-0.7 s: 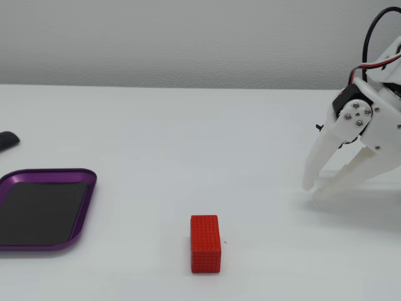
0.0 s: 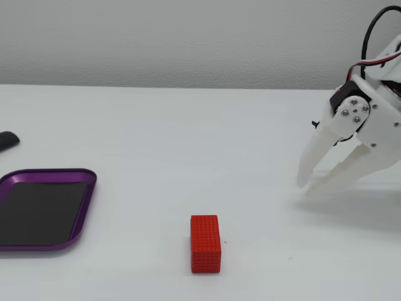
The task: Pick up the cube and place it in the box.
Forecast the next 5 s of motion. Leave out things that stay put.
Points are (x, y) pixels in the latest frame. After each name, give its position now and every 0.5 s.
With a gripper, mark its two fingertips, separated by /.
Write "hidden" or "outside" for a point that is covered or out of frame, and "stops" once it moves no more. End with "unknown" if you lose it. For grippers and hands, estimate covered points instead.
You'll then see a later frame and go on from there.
red block: (206, 244) (206, 244) (206, 244) (206, 244) (209, 244) (214, 245) (222, 233) (191, 124) (132, 104) (73, 133) (40, 178)
white robot gripper: (300, 186)/(308, 195) (261, 147)/(291, 161) (207, 158)/(268, 169) (166, 209)/(240, 218) (175, 239)/(240, 244) (195, 266)/(248, 265) (204, 248)/(241, 245) (170, 128)/(203, 144) (110, 101)/(142, 125) (52, 134)/(84, 154) (32, 142)/(72, 163)

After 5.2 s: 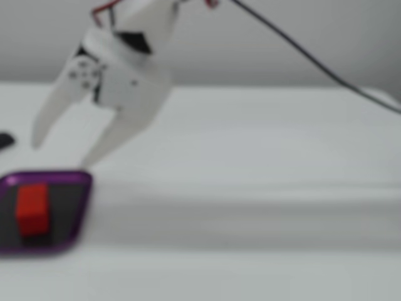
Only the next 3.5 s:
white robot gripper: (36, 147)/(82, 168) (101, 110)/(154, 124) (214, 87)/(268, 93) (236, 120)/(282, 133) (258, 154)/(295, 173) (298, 191)/(313, 205) (312, 200)/(318, 208) (312, 201)/(318, 208)

